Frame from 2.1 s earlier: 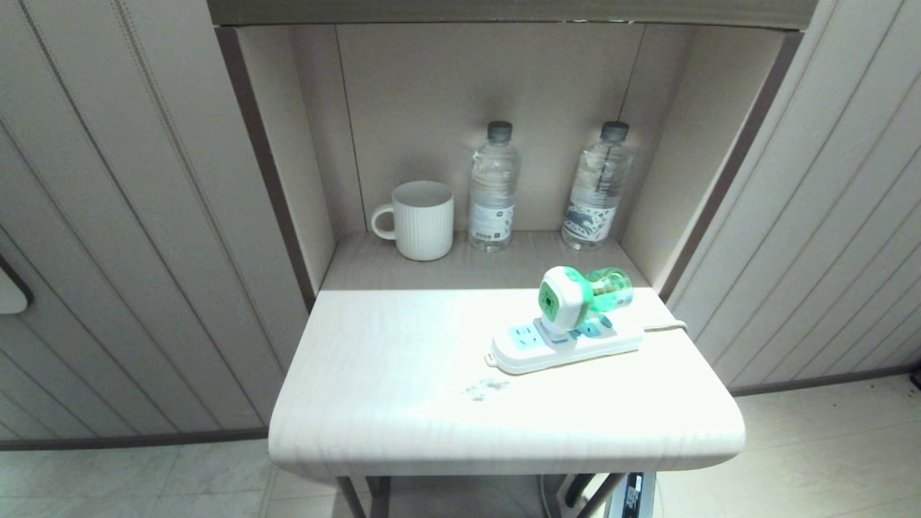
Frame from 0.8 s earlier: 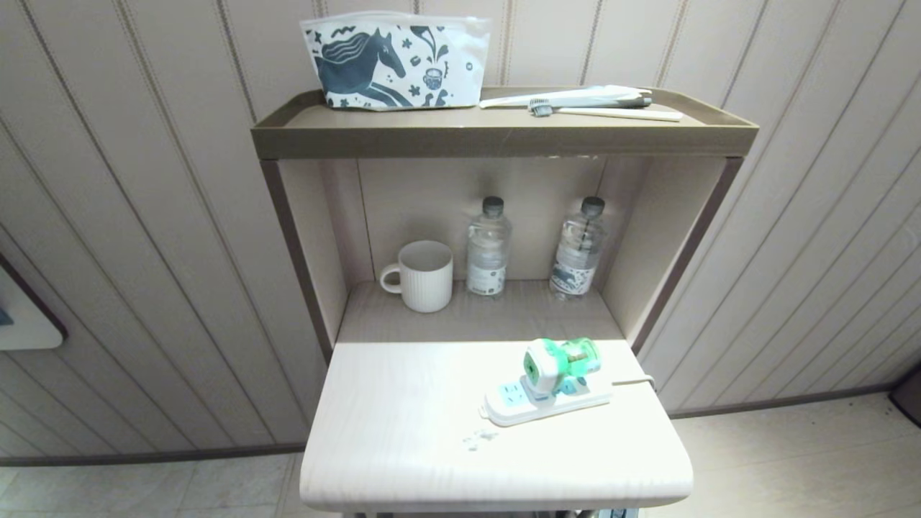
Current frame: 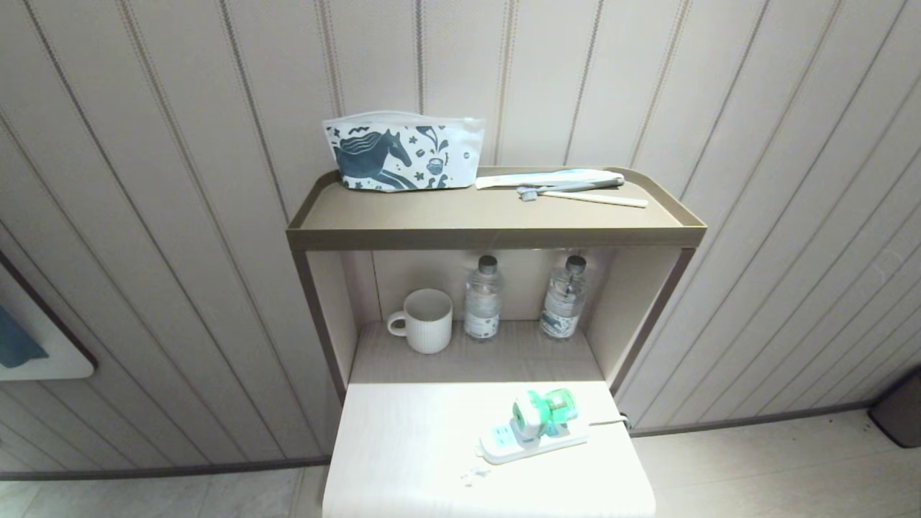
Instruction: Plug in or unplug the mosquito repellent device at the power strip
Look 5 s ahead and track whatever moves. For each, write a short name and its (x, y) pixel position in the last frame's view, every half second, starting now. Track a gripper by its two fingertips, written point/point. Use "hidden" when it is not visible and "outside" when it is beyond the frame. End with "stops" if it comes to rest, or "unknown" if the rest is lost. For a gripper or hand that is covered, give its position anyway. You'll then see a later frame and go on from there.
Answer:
robot's right gripper: outside outside outside outside outside (700, 339)/(701, 336) (698, 369)/(698, 366) (670, 392)/(669, 389) (607, 414)/(605, 386) (585, 441)/(567, 377) (584, 437)/(547, 372)

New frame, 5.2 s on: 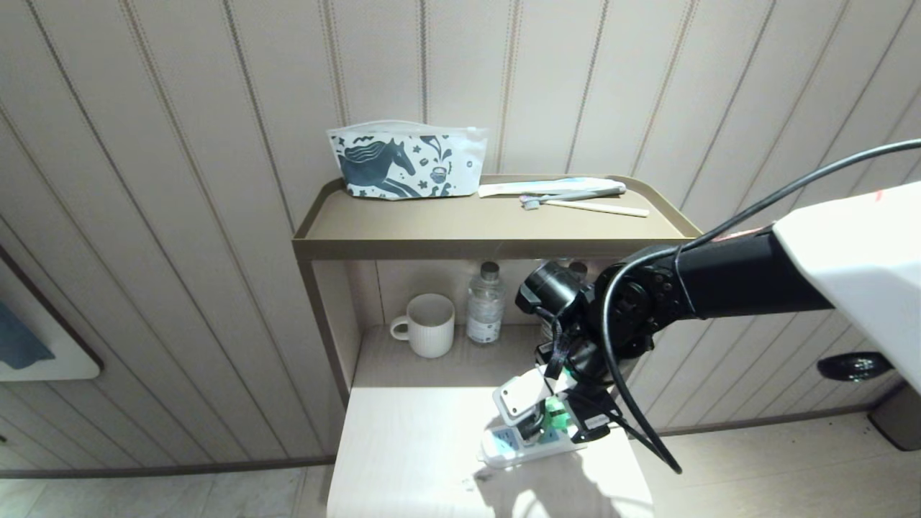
white power strip: (534, 443) (534, 443) (533, 442) (532, 441) (533, 439) (536, 435) (539, 430) stops
robot's left gripper: outside outside outside outside outside outside (293, 360)/(295, 360) (436, 432)/(437, 433) (463, 450)/(465, 451) (491, 466)/(493, 467) (504, 473)/(505, 474)
robot's right gripper: (577, 439)/(539, 374) (559, 452)/(523, 386) (548, 456)/(515, 393) (537, 440)/(519, 406) (538, 441)/(520, 407) (538, 436)/(521, 402) (544, 431)/(528, 397) (545, 428)/(529, 395) (543, 427)/(528, 394) stops

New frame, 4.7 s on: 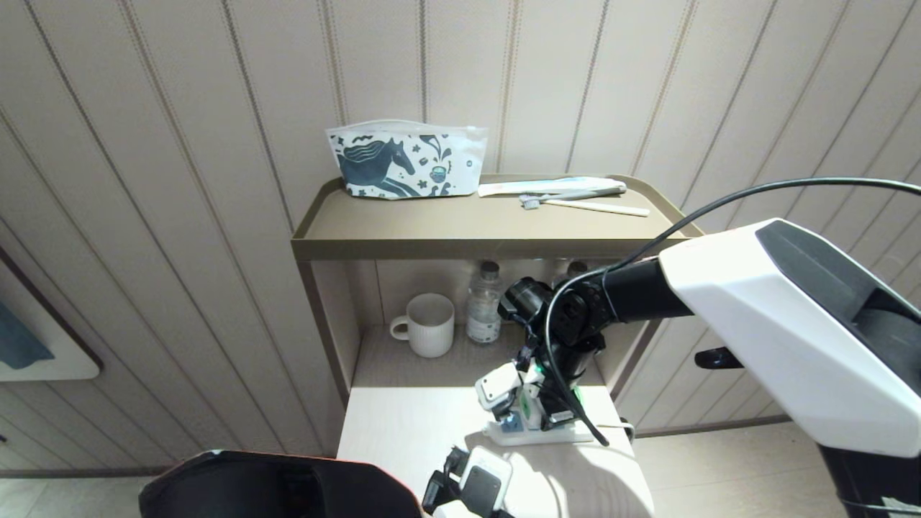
robot's left gripper: (496, 468)/(497, 469) (520, 473)/(521, 474) (538, 466)/(540, 467) (526, 449)/(528, 450) (507, 432)/(508, 433) (499, 423)/(501, 423) (504, 428)/(506, 428) (522, 444)/(524, 444) (529, 454)/(530, 454) (513, 454)/(515, 455) (503, 426)/(505, 426)
robot's right gripper: (539, 424)/(525, 392) (540, 421)/(526, 389) (539, 419)/(525, 387) (537, 417)/(524, 385) (544, 428)/(530, 395) (550, 434)/(534, 400) (548, 435)/(532, 400) (547, 437)/(531, 403) (543, 437)/(528, 403) (542, 440)/(527, 406) (538, 445)/(524, 410)

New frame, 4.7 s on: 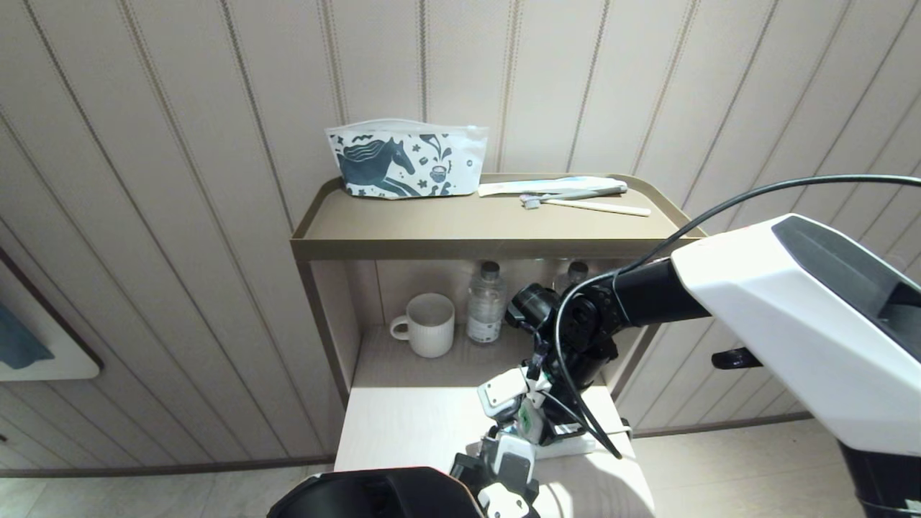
green and white mosquito repellent device: (548, 417) (546, 419) (545, 419) (544, 419) (543, 427) (542, 427) (539, 425) (525, 412) (529, 420) (538, 429) (541, 430)
white power strip: (537, 440) (534, 442) (533, 442) (532, 443) (532, 452) (531, 451) (528, 448) (512, 434) (518, 444) (528, 453) (533, 460)
robot's left gripper: (501, 436)/(502, 437) (507, 418)/(508, 419) (523, 438)/(525, 439) (524, 452)/(525, 453) (511, 461)/(512, 462) (503, 458)/(505, 458) (505, 461)/(507, 461) (518, 470)/(520, 471) (517, 471)/(519, 471) (506, 462)/(507, 462) (497, 439)/(499, 439)
robot's right gripper: (541, 442)/(527, 408) (538, 445)/(524, 411) (538, 445)/(524, 410) (536, 446)/(522, 411) (538, 453)/(523, 418) (536, 453)/(522, 417) (530, 449)/(516, 413) (516, 434)/(503, 398) (521, 443)/(507, 407) (533, 455)/(518, 418) (538, 463)/(522, 425)

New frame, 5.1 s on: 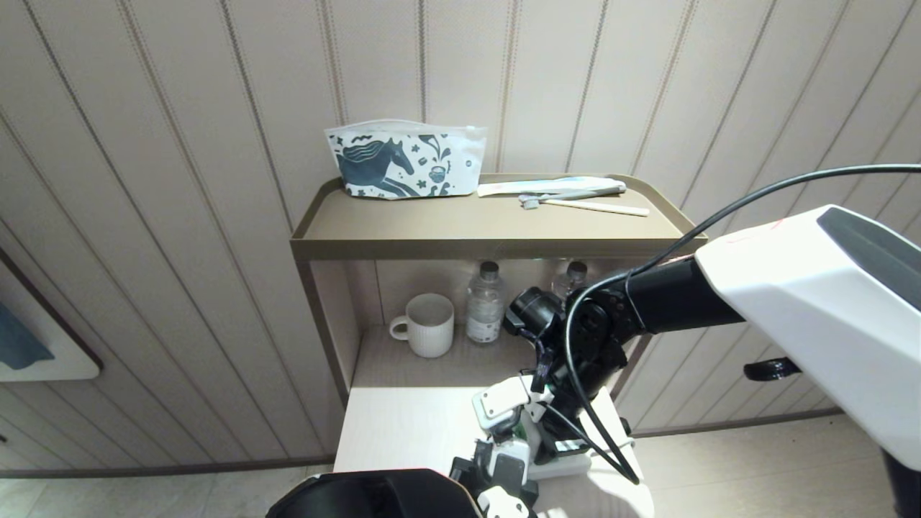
green and white mosquito repellent device: (541, 430) (540, 424) (540, 417) (549, 403) (581, 389) (620, 385) (646, 404) (687, 386) (767, 272) hidden hidden
robot's left gripper: (496, 435)/(497, 435) (502, 438)/(504, 438) (507, 446)/(508, 447) (500, 437)/(501, 438) (402, 375)/(403, 375) (236, 335)/(237, 335) (160, 364)/(162, 364) outside outside outside outside
robot's right gripper: (538, 463)/(522, 425) (537, 455)/(522, 418) (533, 448)/(518, 411) (540, 425)/(527, 389) (574, 415)/(562, 377) (606, 413)/(594, 372) (642, 434)/(627, 387) (682, 414)/(669, 362) (730, 306)/(735, 247) (894, 43)/outside outside

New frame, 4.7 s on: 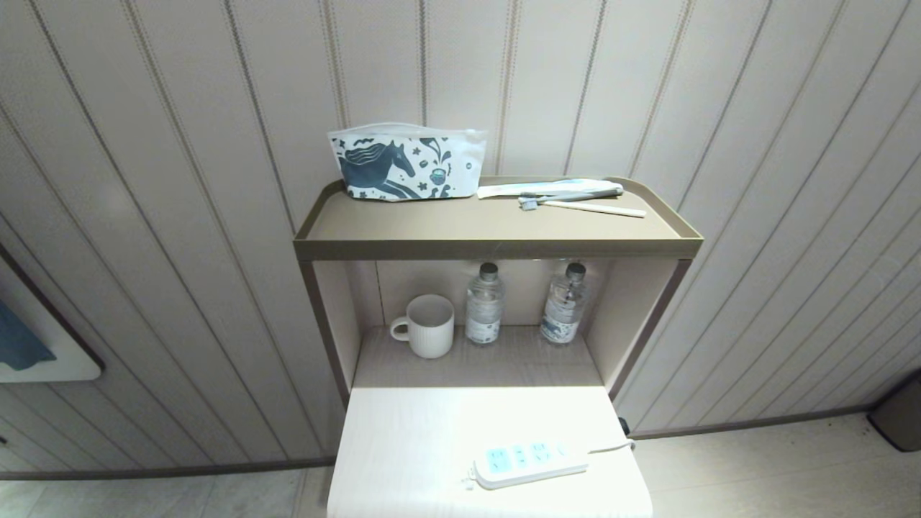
green and white mosquito repellent device: hidden hidden hidden (776, 261) (759, 313) (743, 331) (742, 337) (754, 332) (767, 327) stops
white power strip: (531, 460) (531, 460) (531, 460) (531, 460) (531, 460) (531, 460) (532, 457) (535, 450) (538, 442) (549, 415) (561, 381)
robot's right gripper: outside outside (812, 93)/(876, 71) (726, 245)/(782, 235) (717, 297)/(771, 288) (696, 311)/(748, 301) (693, 323)/(743, 312) (699, 318)/(750, 309) (718, 309)/(772, 299) stops

